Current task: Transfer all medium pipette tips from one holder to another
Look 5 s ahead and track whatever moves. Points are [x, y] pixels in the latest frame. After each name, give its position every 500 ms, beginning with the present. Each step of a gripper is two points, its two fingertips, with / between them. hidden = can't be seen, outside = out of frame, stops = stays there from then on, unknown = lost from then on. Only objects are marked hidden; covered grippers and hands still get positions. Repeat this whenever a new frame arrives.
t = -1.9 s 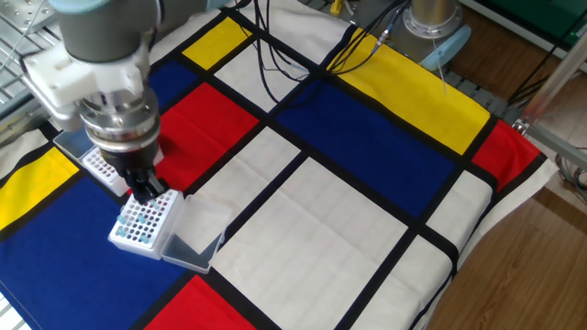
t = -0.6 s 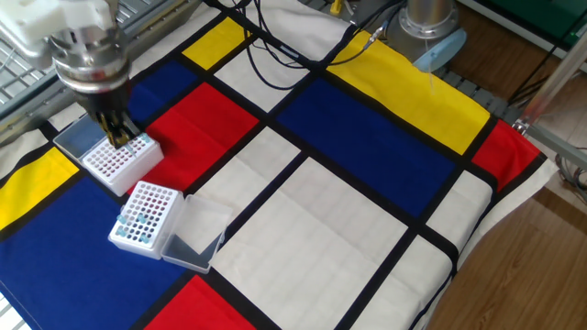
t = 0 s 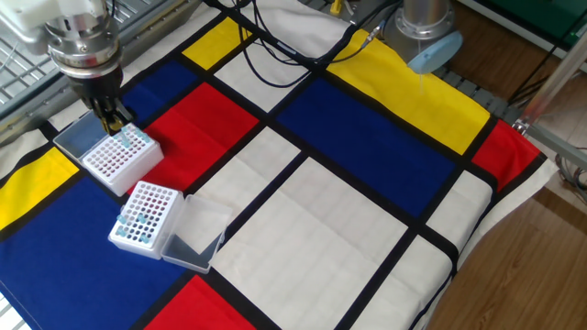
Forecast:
robot gripper: [112, 135]/[123, 128] [115, 135]/[125, 128] [116, 138]/[127, 131] [115, 142]/[125, 136] [115, 144]/[125, 138] [116, 142]/[126, 136] [115, 141]/[125, 136] [113, 143]/[124, 137] [112, 145]/[122, 139] [111, 148]/[121, 142] [110, 151]/[120, 146]

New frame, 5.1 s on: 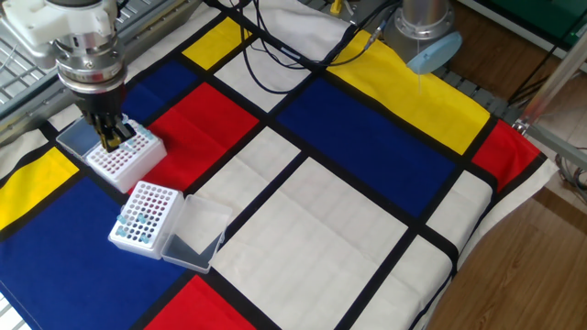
blue pipette tip: [125, 147] [127, 145] [121, 151] [106, 173] [96, 200] stops
robot gripper: [110, 152]/[120, 147] [113, 150]/[123, 145] [116, 148]/[126, 142] [120, 145]/[129, 138] [115, 147]/[124, 140] [101, 161]/[110, 154] [91, 175]/[100, 168] [82, 189]/[90, 182] [82, 196]/[90, 189] [89, 197]/[97, 190] [96, 197]/[104, 190]

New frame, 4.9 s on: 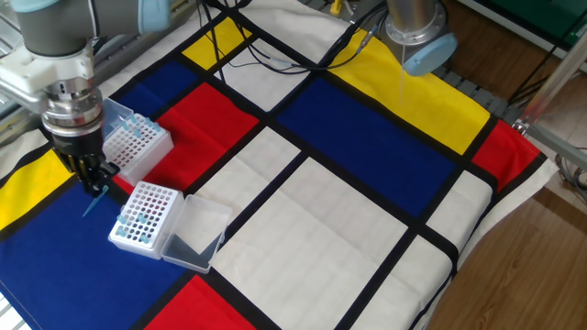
blue pipette tip: [96, 200] [96, 200] [96, 200] [96, 200] [96, 200] [96, 200] [94, 199] [90, 196] [87, 192] [81, 185] [77, 173]
robot gripper: [94, 197]/[103, 190] [100, 197]/[108, 191] [102, 192]/[110, 188] [103, 190]/[111, 186] [103, 188]/[110, 186] [103, 187]/[109, 186] [101, 187]/[106, 187] [96, 182]/[101, 183] [93, 178]/[98, 179] [87, 171]/[92, 172] [83, 159]/[88, 160]

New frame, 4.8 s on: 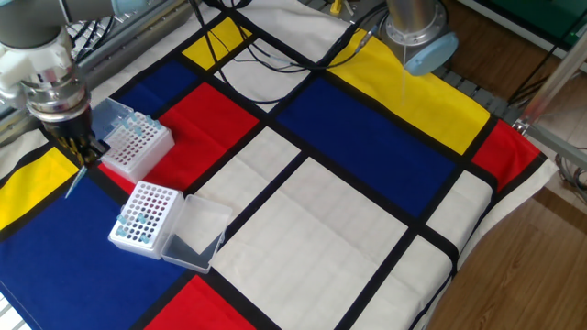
blue pipette tip: [77, 181] [78, 162] [79, 144] [101, 128] [117, 118] [123, 115] [125, 118] [127, 121] [128, 122] [124, 119] [121, 115]
robot gripper: [83, 167]/[87, 168] [84, 148]/[89, 149] [86, 129]/[91, 130] [106, 114]/[111, 115] [121, 103]/[126, 104] [127, 102]/[131, 102] [129, 105]/[133, 106] [130, 109]/[135, 110] [130, 110]/[135, 111] [127, 105]/[132, 106] [124, 101]/[128, 102]

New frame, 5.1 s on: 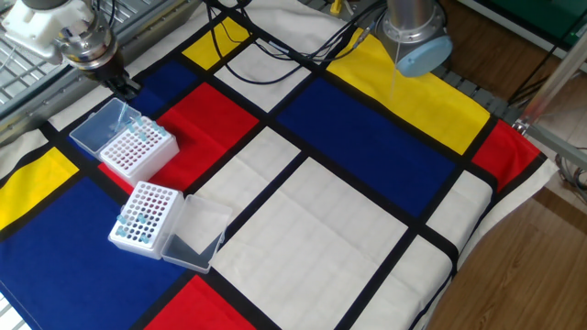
blue pipette tip: [121, 115] [122, 119] [123, 124] [120, 124] [114, 122] [108, 120] [108, 114] [108, 110] stops
white tip holder with clear lid: [125, 142] [125, 142] [125, 143] [126, 143] [126, 143] [126, 143] [126, 143] [126, 143] [126, 143] [129, 139] [136, 131]
robot gripper: [124, 101]/[128, 102] [124, 105]/[128, 106] [125, 110]/[130, 111] [122, 110]/[127, 111] [117, 108]/[122, 109] [112, 105]/[116, 106] [110, 99]/[114, 100] [109, 94]/[114, 95] stops

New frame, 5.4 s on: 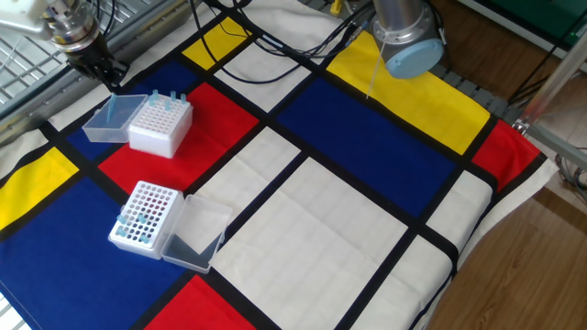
white tip holder with clear lid: [141, 124] [140, 124] [138, 125] [137, 125] [136, 125] [136, 126] [137, 131] [139, 135] stops

